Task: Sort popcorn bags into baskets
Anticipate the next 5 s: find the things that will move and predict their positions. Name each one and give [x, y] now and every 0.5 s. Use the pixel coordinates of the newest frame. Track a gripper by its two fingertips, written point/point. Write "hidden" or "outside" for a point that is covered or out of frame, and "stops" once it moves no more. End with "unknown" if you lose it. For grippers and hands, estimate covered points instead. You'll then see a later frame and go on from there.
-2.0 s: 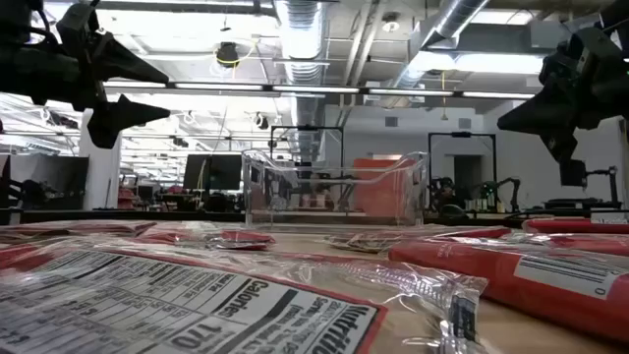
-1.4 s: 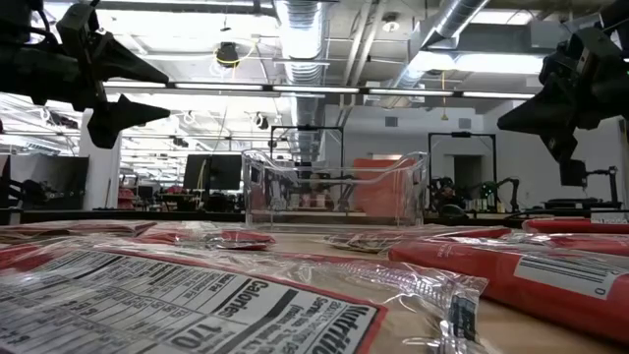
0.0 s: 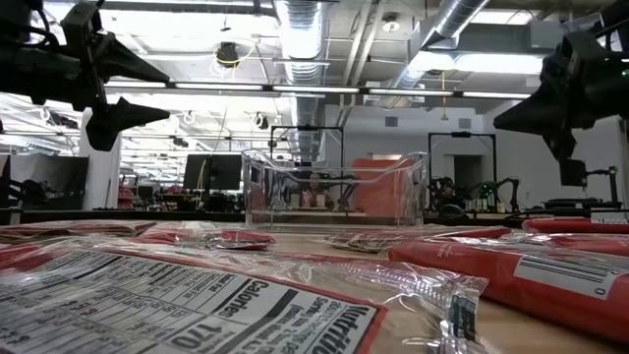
red popcorn bag: [595, 245] [595, 245] [595, 245] [595, 245] [595, 245] [595, 245] [595, 245] [595, 245] [595, 245] [595, 245] [615, 245]
robot's left gripper: [169, 109]/[167, 77] [168, 99]/[169, 62] [166, 90]/[166, 55] [170, 84]/[166, 46] [170, 92]/[168, 54] [170, 97]/[169, 60] [170, 98]/[169, 61] [169, 107]/[171, 71] [167, 118]/[171, 83] stops
robot's right gripper: [492, 120]/[492, 125] [494, 75]/[492, 82] [528, 86]/[528, 89] outside outside outside outside outside outside outside outside

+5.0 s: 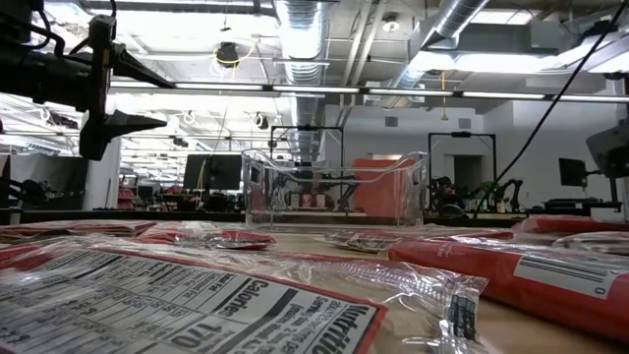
red popcorn bag: [578, 225] [563, 207] [481, 66] [346, 74] [327, 175] [326, 204] [329, 223] stops
red popcorn bag: [615, 245] [626, 245] [626, 245] [626, 245] [626, 245] [626, 245] [626, 245] [626, 245] [626, 245] [606, 244] [555, 240]
red popcorn bag: [535, 278] [535, 278] [535, 278] [535, 278] [535, 278] [535, 278] [535, 278] [535, 278] [535, 278] [529, 279] [513, 281]
popcorn bag with nutrition label: [206, 303] [206, 303] [206, 303] [206, 303] [206, 303] [206, 303] [206, 303] [206, 303] [206, 303] [202, 304] [193, 305]
robot's left gripper: [167, 118]/[171, 84] [167, 119]/[171, 83] [167, 118]/[171, 83] [168, 117]/[171, 80] [168, 118]/[171, 81] [168, 117]/[171, 81] [168, 115]/[170, 78] [167, 113]/[168, 73] [161, 80]/[156, 35] [149, 66]/[142, 16] [162, 58]/[159, 2]
robot's right gripper: outside outside [529, 51]/[529, 51] [378, 84]/[378, 84] [368, 178]/[368, 178] [367, 177]/[364, 176] [407, 62]/[398, 85] outside/[612, 66] outside outside [519, 171]/[556, 201]

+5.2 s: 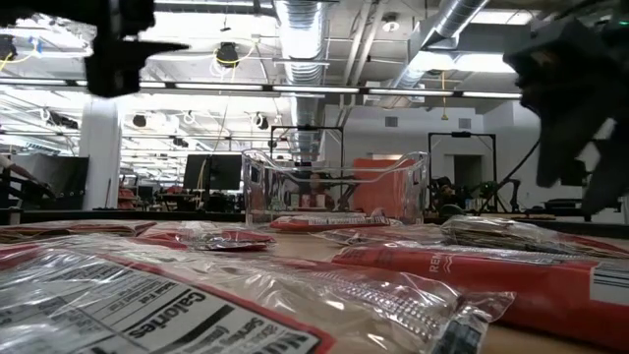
red popcorn bag: [535, 239] [535, 239] [535, 239] [533, 238] [527, 238] [514, 237] [513, 237] [513, 237] [517, 236] [518, 235] [517, 211]
robot's left gripper: [193, 37]/outside [263, 75]/[275, 10] [386, 134]/[419, 63] [463, 182]/[505, 111] [456, 190]/[497, 123] [404, 229]/[452, 174] [426, 196]/[462, 151] [443, 177]/[456, 161] [448, 207]/[448, 207] [424, 244]/[425, 244] [422, 247]/[422, 247]
robot's right gripper: [542, 187]/[590, 216] [558, 231]/[619, 263] [543, 231]/[599, 263] [526, 230]/[579, 264] [510, 230]/[562, 264] [498, 223]/[545, 257] [498, 223]/[545, 257] [499, 223]/[545, 257] [499, 223]/[546, 257] [496, 222]/[544, 262] [490, 235]/[509, 253]

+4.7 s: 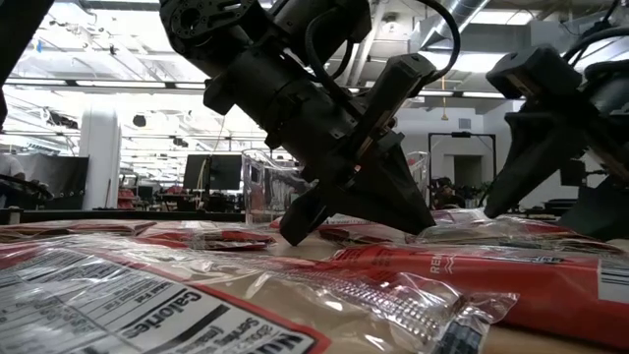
red popcorn bag: [517, 235] [516, 195] [502, 86] [387, 81] [337, 147] [337, 174] [336, 201] [336, 212] stops
robot's left gripper: [422, 247]/[422, 247] [426, 241]/[426, 241] [334, 50]/[334, 50] outside outside outside outside [250, 45]/[251, 40] [347, 177]/[347, 177] [366, 228]/[366, 228] [347, 284]/[347, 284]
robot's right gripper: [479, 226]/[525, 267] [497, 234]/[499, 237] [491, 95]/[492, 97] [389, 80]/[389, 81] [347, 141]/[346, 141] [346, 170]/[341, 170] [352, 100]/[344, 112] [441, 15]/[436, 43] [465, 88]/[475, 108] [477, 124]/[496, 139] [474, 162]/[503, 175]

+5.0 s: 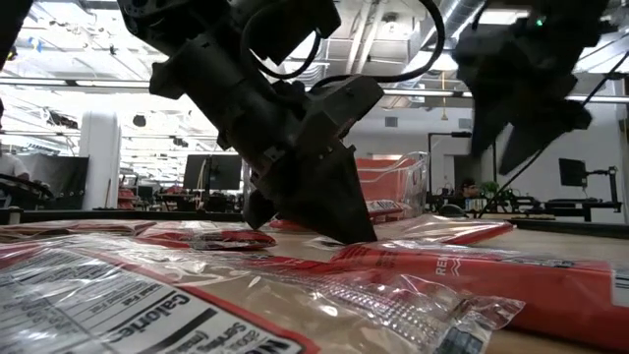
red popcorn bag: [414, 235] [413, 234] [413, 234] [415, 234] [419, 217] [398, 140] [356, 76] [343, 142] [329, 189] [318, 202] [318, 202]
robot's left gripper: [347, 284]/[347, 284] [339, 295]/[339, 295] [340, 294]/[340, 294] [341, 294]/[341, 294] [339, 265]/[339, 265] [291, 27]/[291, 27] outside outside outside [253, 9]/[253, 9] [413, 116]/[413, 116]
robot's right gripper: [474, 162]/[503, 175] [463, 197]/[484, 213] [462, 217]/[476, 236] [450, 224]/[459, 244] [458, 223]/[459, 225] [426, 54]/[426, 54] [365, 92]/[365, 92] [355, 150]/[356, 151] [359, 133]/[374, 145] [501, 25]/[510, 56] outside

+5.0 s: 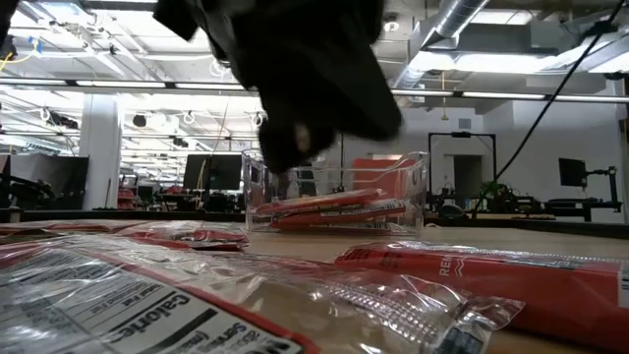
red popcorn bag: [512, 285] [537, 278] [544, 276] [546, 275] [481, 203] [399, 113] [349, 108] [335, 144] [328, 164] [319, 176] [314, 179]
robot's left gripper: [413, 116]/[413, 116] [387, 315]/[387, 315] [368, 349]/[368, 349] [383, 338]/[383, 338] [352, 295]/[352, 295] [228, 5]/[228, 5] outside outside outside outside [100, 20]/[100, 20]
robot's right gripper: outside outside outside outside [605, 193]/[606, 198] [403, 49]/[404, 50] [338, 105]/[338, 104] [337, 147]/[335, 144] [334, 148]/[328, 139] [323, 124]/[315, 117] [308, 52]/[309, 66]

